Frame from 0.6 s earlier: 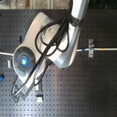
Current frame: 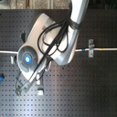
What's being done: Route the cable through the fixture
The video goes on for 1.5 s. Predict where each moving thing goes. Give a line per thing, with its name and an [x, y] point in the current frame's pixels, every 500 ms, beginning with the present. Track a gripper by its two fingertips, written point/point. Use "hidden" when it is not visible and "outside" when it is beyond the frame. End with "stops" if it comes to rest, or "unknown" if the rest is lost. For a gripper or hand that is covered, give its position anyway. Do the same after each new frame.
white cable with colored bands: [57, 52] [55, 51] [54, 51] [54, 51]
robot's right gripper: [44, 58]/[44, 57] [40, 53]/[40, 52] [33, 48]/[34, 47] [32, 45]/[33, 45]

